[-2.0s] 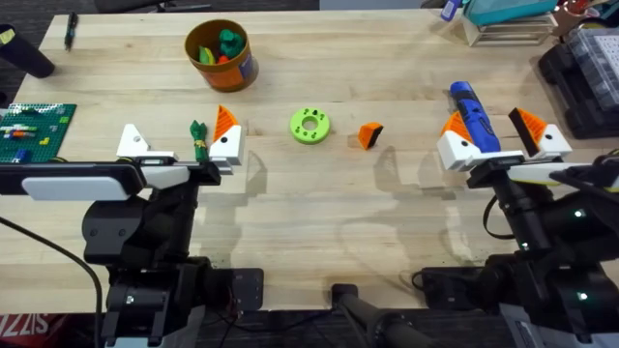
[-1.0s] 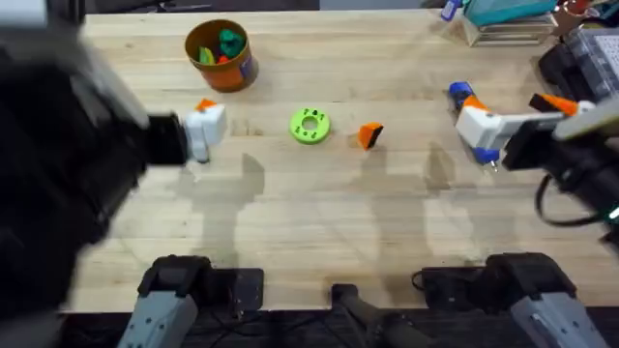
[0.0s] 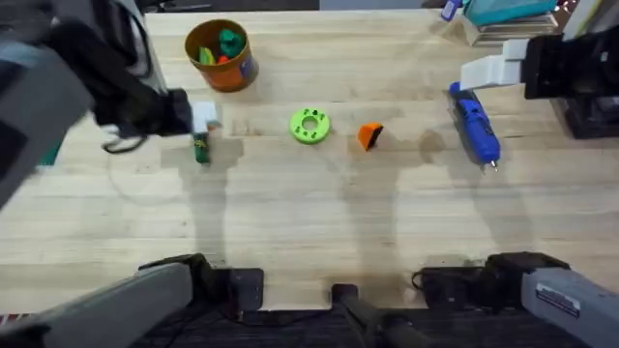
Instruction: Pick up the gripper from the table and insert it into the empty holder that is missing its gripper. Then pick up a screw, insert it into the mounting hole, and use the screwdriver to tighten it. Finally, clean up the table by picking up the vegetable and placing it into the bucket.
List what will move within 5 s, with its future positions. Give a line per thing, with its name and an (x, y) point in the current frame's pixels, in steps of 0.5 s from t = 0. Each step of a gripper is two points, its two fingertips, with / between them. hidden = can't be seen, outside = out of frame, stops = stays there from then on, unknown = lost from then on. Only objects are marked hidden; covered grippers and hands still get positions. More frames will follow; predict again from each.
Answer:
left gripper: (200, 128)/(221, 124) (198, 148)/(242, 147) (200, 136)/(234, 132) (201, 124)/(227, 116) (194, 115)/(234, 106) (175, 122)/(257, 124) (221, 122)/(298, 154) (235, 124)/(310, 165) (228, 122)/(306, 160) (223, 120)/(302, 154) (231, 123)/(308, 161)
right gripper: (462, 89)/(508, 87) (462, 89)/(508, 87) (462, 90)/(508, 88) (462, 92)/(508, 90) (462, 92)/(508, 90) (462, 92)/(508, 90) (462, 92)/(508, 90) (462, 92)/(508, 90) (462, 92)/(508, 90) (453, 92)/(497, 91) (418, 104)/(458, 104)

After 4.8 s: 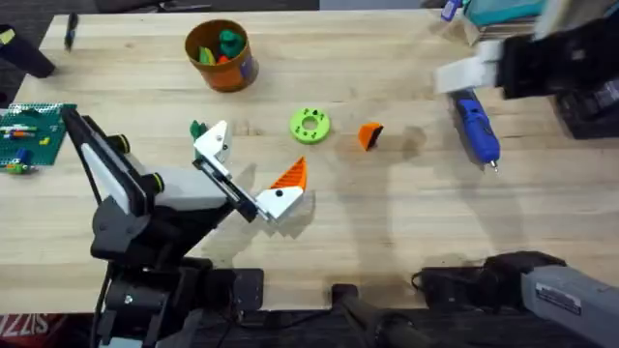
orange gripper finger with black pad: (369, 135) (369, 135) (370, 136) (367, 131) (342, 114) (304, 141) (286, 156) (273, 155) (269, 151) (264, 155) (254, 153)
left gripper: (225, 121)/(305, 156) (238, 126)/(313, 170) (249, 130)/(319, 182) (249, 130)/(319, 183) (249, 130)/(319, 183) (249, 130)/(319, 183) (249, 130)/(319, 184) (249, 130)/(319, 183) (249, 130)/(319, 183) (249, 130)/(319, 183) (243, 128)/(315, 176)
right gripper: (438, 93)/(482, 93) (387, 122)/(424, 121) (350, 144)/(377, 144) (362, 135)/(370, 137) (337, 113)/(345, 120) (301, 136)/(307, 146) (286, 151)/(292, 161) (275, 149)/(280, 159) (270, 146)/(276, 156) (265, 150)/(271, 159) (254, 148)/(260, 157)

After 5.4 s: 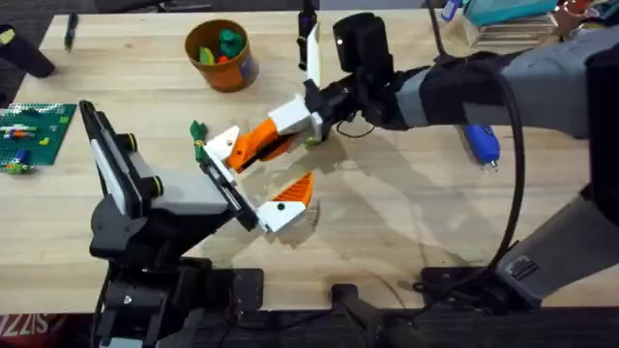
orange gripper finger with black pad: (247, 151) (244, 148) (241, 145) (239, 142) (248, 145) (259, 150) stops
left gripper: (238, 126)/(311, 171) (237, 126)/(311, 171) (233, 125)/(309, 166) (229, 124)/(306, 162) (254, 131)/(312, 172) (289, 141)/(320, 187) stops
right gripper: (245, 146)/(251, 156) (238, 144)/(245, 154) (232, 142)/(238, 152) (228, 139)/(235, 150) (245, 126)/(252, 141) (273, 112)/(280, 130) (300, 119)/(314, 126) (311, 122)/(330, 123) (302, 117)/(321, 122) stops

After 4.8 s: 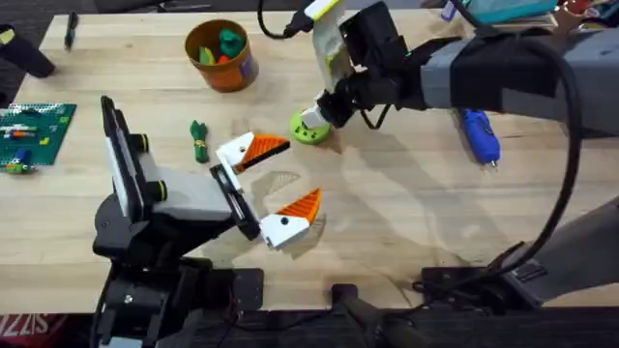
right gripper: (304, 115)/(321, 118) (306, 115)/(320, 118) (309, 114)/(318, 117) (311, 114)/(317, 116) (311, 112)/(317, 114) (310, 111)/(316, 113) (310, 93)/(316, 95) (283, 61)/(288, 66) (241, 85)/(245, 89) (226, 112)/(230, 115) (224, 131)/(229, 134)

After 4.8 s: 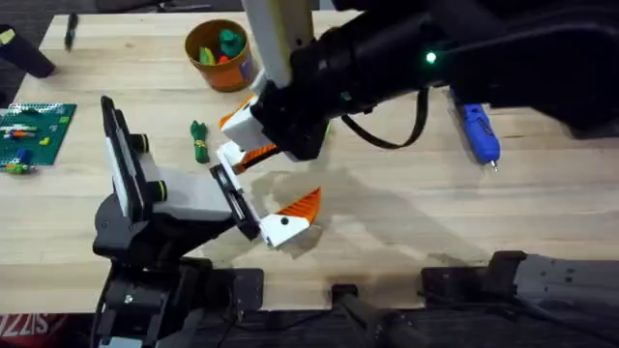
orange gripper finger with black pad: (259, 150) (259, 150) (259, 150) (259, 150) (259, 150) hidden (278, 172) stops
left gripper: (289, 142)/(320, 187) (289, 142)/(320, 187) (289, 142)/(320, 187) (289, 142)/(320, 187) (289, 142)/(320, 187) (290, 143)/(321, 188) (300, 156)/(313, 175) (306, 163)/(307, 165) stops
right gripper: (221, 126)/(225, 130) (230, 138)/(235, 141) (235, 144)/(240, 147) (237, 146)/(242, 149) (239, 148)/(243, 150) (232, 154)/(250, 155) (233, 147)/(265, 148) (324, 126)/(364, 125) (417, 108)/(467, 108) (446, 107)/(504, 107) (438, 117)/(495, 113)

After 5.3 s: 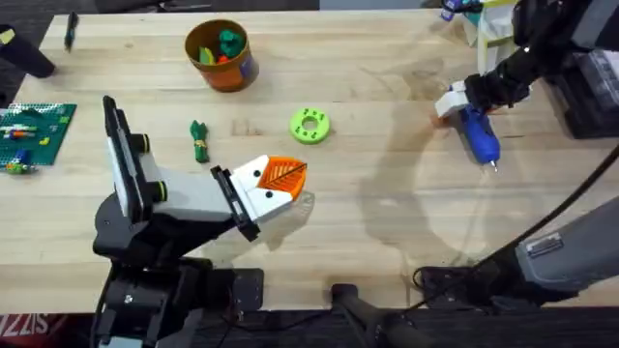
blue electric screwdriver: (475, 124) (472, 127) (499, 123) (435, 100) (371, 77) (310, 60) (266, 69) (237, 77) (232, 85) (228, 93) (227, 94)
right gripper: (438, 118)/(493, 111) (452, 115)/(486, 113) (480, 103)/(518, 108) (415, 80)/(453, 73) (351, 56)/(388, 38) (290, 43)/(326, 13) (243, 72)/(275, 28) (212, 91)/(242, 40) (207, 97)/(235, 48) (204, 103)/(229, 54) (204, 104)/(228, 55)

